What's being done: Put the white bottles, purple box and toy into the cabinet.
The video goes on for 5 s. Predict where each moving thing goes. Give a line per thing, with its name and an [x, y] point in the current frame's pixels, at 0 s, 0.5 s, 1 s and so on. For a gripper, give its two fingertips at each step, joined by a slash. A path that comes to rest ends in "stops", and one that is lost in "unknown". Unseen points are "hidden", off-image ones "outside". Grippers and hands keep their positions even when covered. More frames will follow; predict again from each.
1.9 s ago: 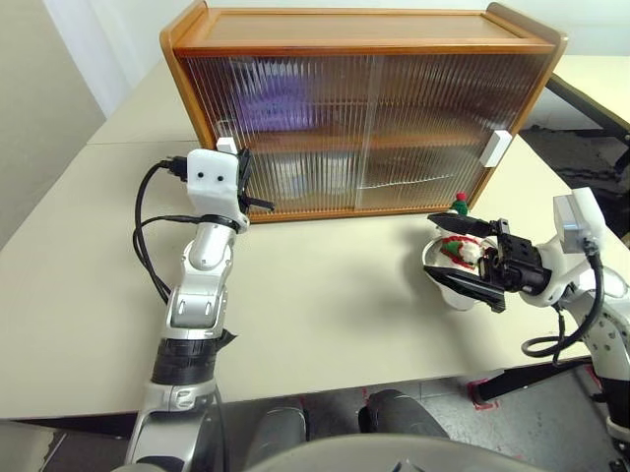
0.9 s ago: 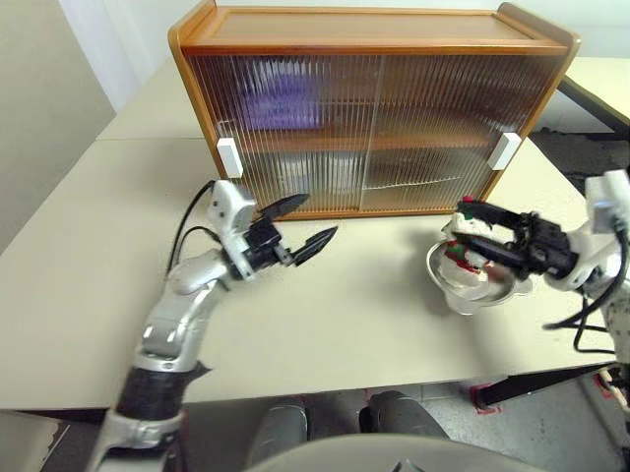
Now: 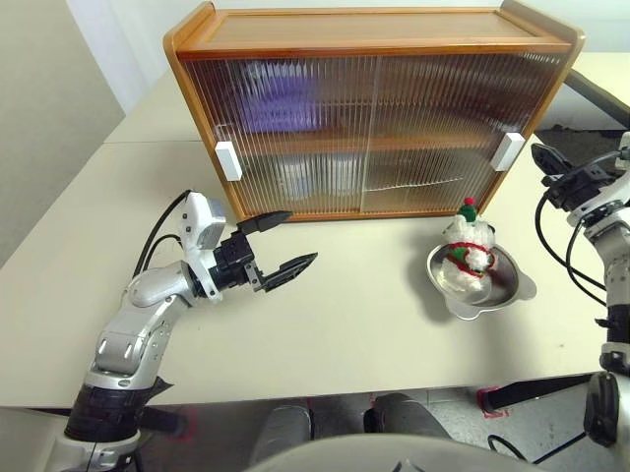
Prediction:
ribbed glass sliding door: [443, 132] [426, 133] [393, 134] [356, 135] [340, 135] [328, 136] [328, 136] [321, 136] [315, 136] [311, 136] [305, 137]
white Christmas plush toy: [467, 250] [467, 250] [467, 250] [467, 250] [467, 250] [467, 250] [467, 250] [467, 250] [472, 253] [477, 257] [468, 254]
right gripper: [534, 144]/[532, 147] [505, 142]/[502, 146] [472, 143]/[470, 147] [437, 138]/[434, 142] [409, 134]/[406, 138] [388, 129]/[385, 132] [429, 138]/[427, 142] [406, 141]/[403, 145] [417, 141]/[411, 146] [443, 169]/[435, 177] [477, 195]/[454, 206]

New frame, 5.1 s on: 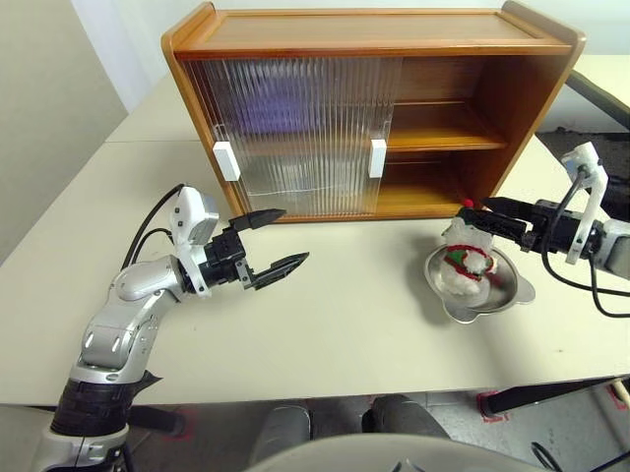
white Christmas plush toy: [467, 254] [464, 256] [462, 259] [475, 234] [454, 145] [454, 106] [447, 99] [444, 90] [432, 91] [445, 94] [456, 95]
right gripper: [483, 201]/[458, 212] [471, 214]/[450, 224] [461, 225]/[442, 235] [475, 201]/[466, 206] [471, 105]/[462, 109] [479, 64]/[469, 69] [471, 63]/[461, 68] [470, 56]/[461, 61] [466, 57]/[434, 63] [472, 95]/[449, 111] [477, 149]/[471, 174]

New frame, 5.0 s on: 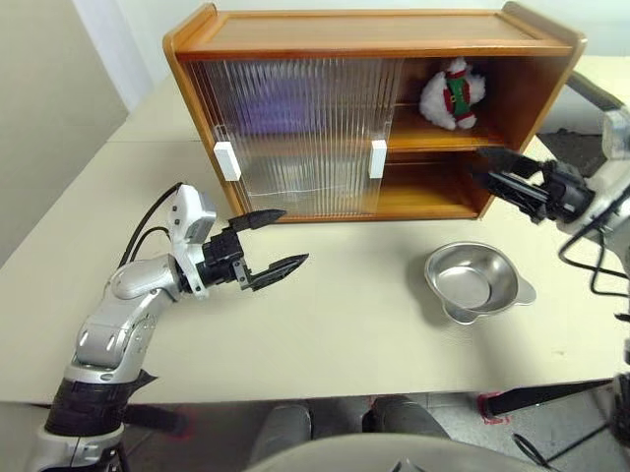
steel bowl with ears: [474, 279] [474, 279] [474, 279] [473, 278] [471, 273] [449, 220] [447, 198] [438, 184] [429, 171] [419, 171] [421, 174]
left gripper: [286, 211]/[309, 255] [285, 217]/[308, 261] [285, 217]/[307, 261] [285, 216]/[308, 259] [285, 213]/[308, 256] [287, 214]/[308, 258] [288, 217]/[308, 261] stops
right gripper: [477, 149]/[471, 174] [534, 227]/[528, 230] [533, 294]/[534, 298] [521, 285]/[522, 288] [518, 274]/[519, 277] [493, 222]/[493, 225] [487, 203]/[486, 206] [472, 189]/[471, 192] [460, 174]/[458, 177] [448, 175]/[447, 179] [445, 171]/[445, 178]

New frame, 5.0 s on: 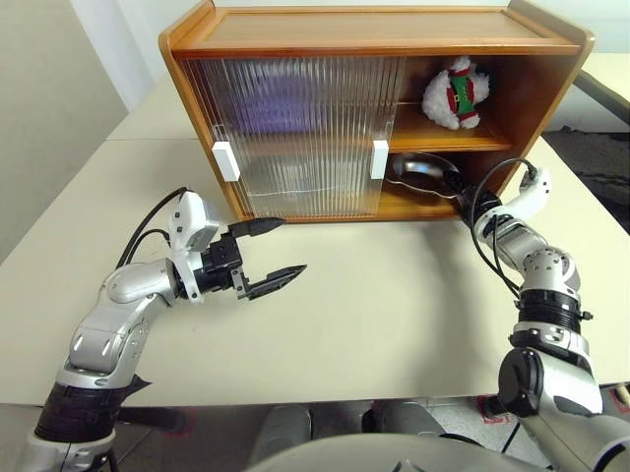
ribbed glass sliding door: [304, 137] [304, 137] [304, 137] [304, 137] [323, 136] [369, 135] [416, 134] [448, 133] stops
left gripper: [286, 220]/[306, 265] [286, 219]/[306, 265] [285, 223]/[305, 268] [283, 225]/[302, 269] [282, 225]/[302, 269] [283, 222]/[303, 266] [283, 219]/[304, 263] [283, 218]/[304, 263] [266, 220]/[289, 263] [181, 228]/[213, 258] [30, 231]/[78, 232]
right gripper: [445, 171]/[445, 178] [437, 219]/[431, 221] [385, 193]/[382, 196] [357, 167]/[355, 170] [371, 152]/[369, 155] [416, 148]/[414, 150] [462, 143]/[459, 146] [495, 142]/[492, 145] [489, 155]/[484, 159] [482, 216]/[467, 221] [571, 210]/[540, 210]

